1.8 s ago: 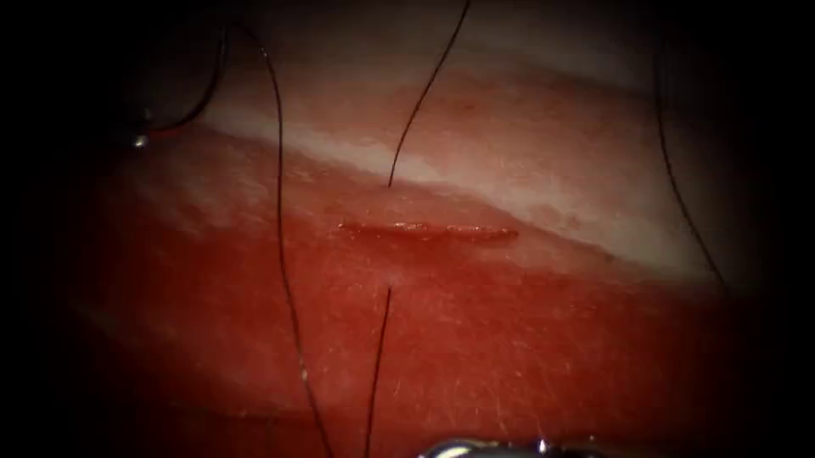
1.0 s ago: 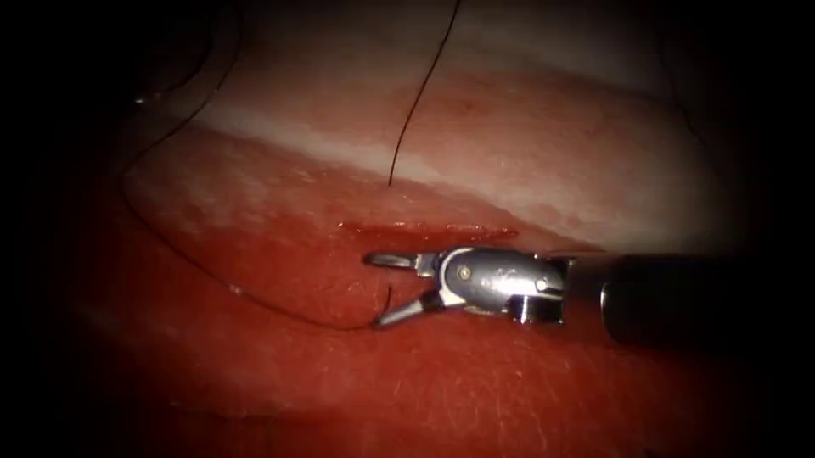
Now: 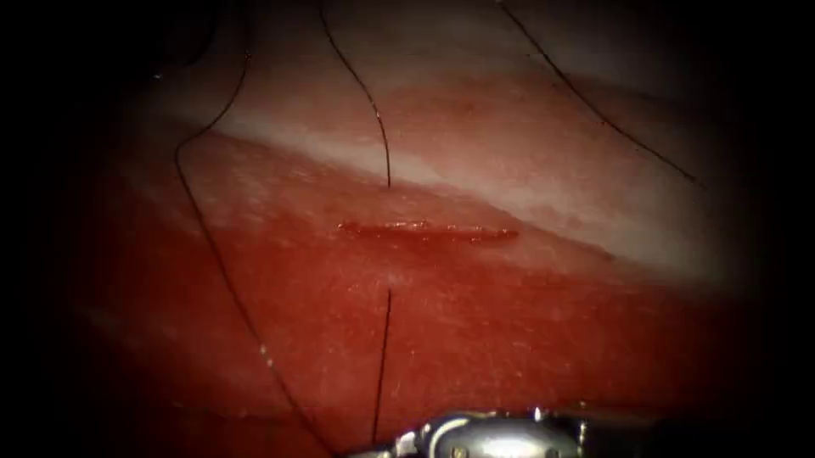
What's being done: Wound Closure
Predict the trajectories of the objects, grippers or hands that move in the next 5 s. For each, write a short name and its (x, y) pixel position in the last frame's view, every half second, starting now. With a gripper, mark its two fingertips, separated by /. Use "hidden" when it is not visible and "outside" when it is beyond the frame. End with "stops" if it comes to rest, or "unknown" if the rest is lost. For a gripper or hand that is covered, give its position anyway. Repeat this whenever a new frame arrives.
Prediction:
black suture thread: (387, 182) (388, 182) (388, 180) (383, 181) (361, 193) (340, 205) (339, 221) (344, 234) (344, 235) (342, 239) (339, 246)
right gripper: (339, 456)/(343, 456) (326, 420)/(350, 456) (353, 329)/(368, 382) (373, 272)/(381, 332) (366, 350)/(376, 385) (359, 427)/(371, 437) (367, 388)/(382, 429) (394, 304)/(410, 371) (388, 276)/(401, 342) (378, 299)/(387, 349) (373, 349)/(377, 373)

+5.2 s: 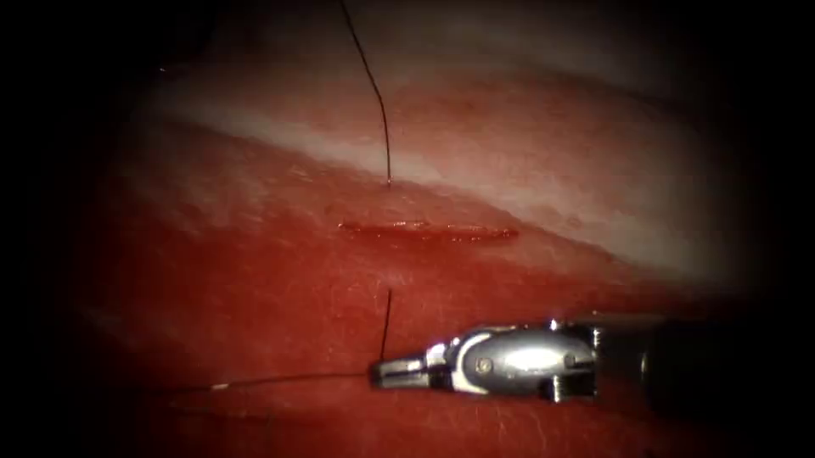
black suture thread: (337, 248) (353, 250) (369, 242) (353, 226) (314, 186) (307, 174) (310, 218) (347, 240) (401, 226) (427, 218) (419, 226)
right gripper: (371, 369)/(373, 383) (355, 432)/(357, 442) (346, 456)/(351, 456) (352, 413)/(365, 429) (373, 300)/(386, 357) (374, 304)/(380, 338) (361, 388)/(363, 402) outside outside (360, 398)/(383, 439) (392, 296)/(407, 355)

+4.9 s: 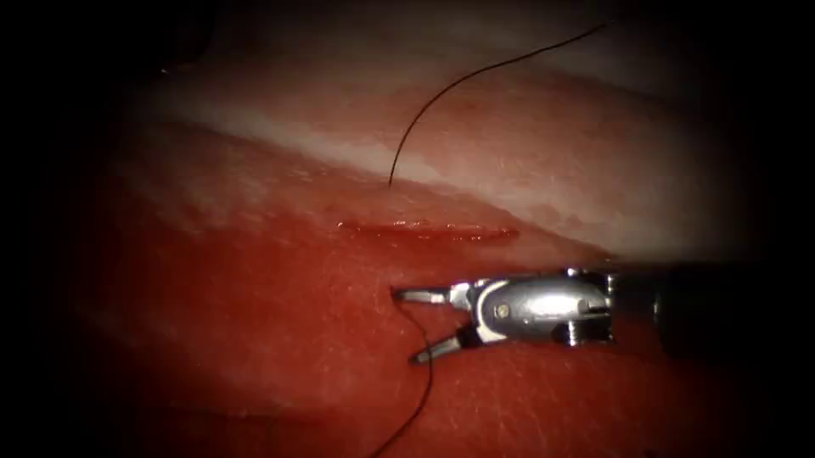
black suture thread: (427, 223) (391, 239) (377, 251) (388, 249) (388, 235) (360, 146) (367, 146) (379, 150) (382, 173) (369, 223) (354, 235)
right gripper: (393, 295)/(411, 361) (384, 298)/(391, 331) (375, 333)/(377, 347) (364, 404)/(367, 415) (349, 456)/(352, 456) (364, 391)/(379, 456) (392, 275)/(401, 342) (385, 299)/(389, 333) (373, 348)/(374, 363) (353, 435)/(355, 452) (344, 456)/(346, 456)

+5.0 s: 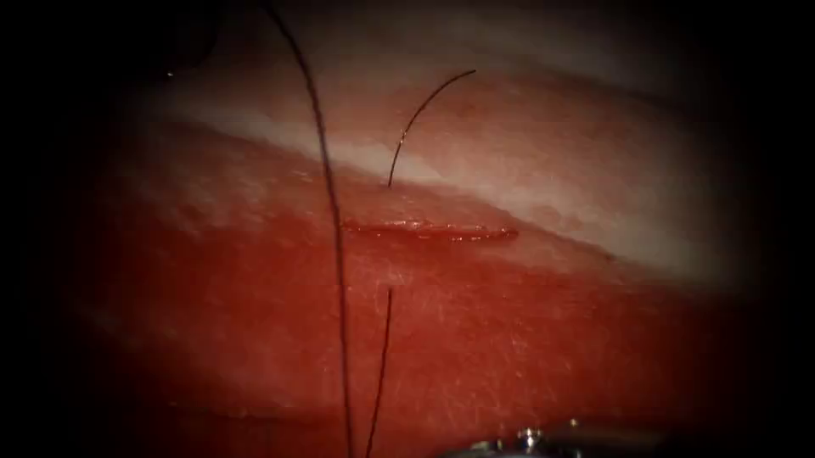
black suture thread: (354, 235) (334, 267) (336, 263) (338, 259) (340, 253) (341, 248) (343, 237) (345, 225) (346, 216) (346, 216) (341, 212)
curved suture needle: (209, 48) (209, 48) (214, 52) (218, 54) (220, 56) (223, 57) (241, 56) (260, 55) (275, 53) stops
left gripper: (171, 61)/(172, 75) (171, 61)/(172, 75) (175, 63)/(176, 77) (179, 66)/(180, 80) (182, 67)/(184, 81) (186, 69)/(187, 83) (217, 73)/(218, 87) (249, 78)/(249, 92) (274, 82)/(274, 96) stops
right gripper: (344, 456)/(346, 456) (388, 365)/(406, 435) (439, 262)/(448, 329) (459, 184)/(462, 244) (434, 144)/(436, 192) (409, 104)/(410, 140) (421, 116)/(426, 158) (433, 127)/(443, 175) (439, 158)/(452, 213) (415, 253)/(429, 316) (382, 297)/(395, 353)

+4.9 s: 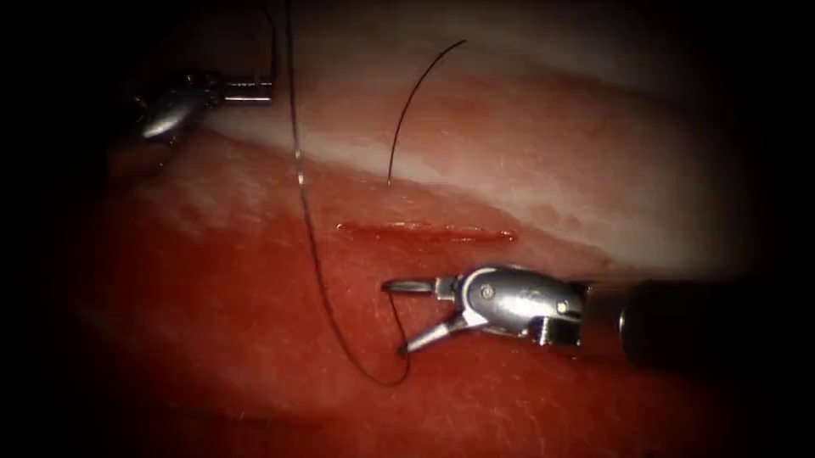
black suture thread: (346, 216) (318, 197) (318, 233) (320, 254) (310, 247) (297, 242) (288, 242) (287, 237) (290, 248) (295, 254) (312, 242)
curved suture needle: (274, 53) (271, 55) (314, 58) (341, 60) (340, 64) (339, 70) stops
left gripper: (273, 84)/(273, 98) (270, 87)/(269, 100) (238, 74)/(240, 125) (206, 89)/(202, 167) (257, 199)/(220, 294) (343, 294)/(276, 405) (360, 261)/(294, 374) (356, 213)/(291, 324) (335, 242)/(326, 265) (373, 276)/(365, 296) (450, 256)/(444, 272)
right gripper: (383, 286)/(399, 352) (376, 341)/(378, 355) (372, 337)/(385, 385) (374, 332)/(393, 401) (414, 317)/(432, 386) (441, 304)/(456, 372) (439, 302)/(455, 369) (433, 302)/(450, 369) (432, 302)/(448, 369) (460, 299)/(478, 370) (539, 307)/(565, 377)

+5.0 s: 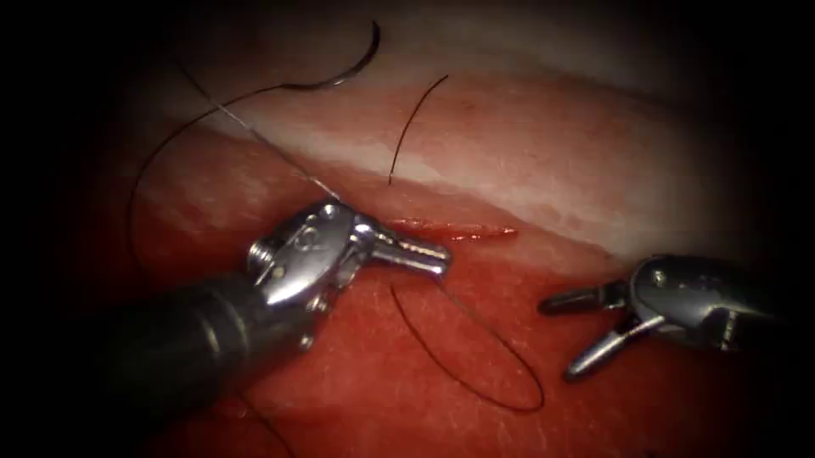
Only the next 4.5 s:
black suture thread: (312, 242) (312, 242) (312, 242) (312, 242) (312, 253) (309, 266) (308, 267) (308, 267) (308, 267) (318, 260)
left gripper: (450, 256)/(444, 272) (454, 267)/(449, 283) (456, 266)/(451, 283) (455, 259)/(451, 275) (403, 185)/(386, 247) (352, 127)/(327, 190) (336, 130)/(325, 155) (322, 144)/(316, 160) (313, 145)/(306, 161) (316, 132)/(312, 147)
right gripper: (539, 307)/(565, 377) (494, 298)/(533, 347) (469, 297)/(502, 328) (457, 299)/(473, 316) (463, 305)/(472, 316) (467, 315)/(476, 327) (464, 320)/(473, 332) (454, 292)/(499, 328) (483, 243)/(506, 263) (451, 240)/(457, 250)

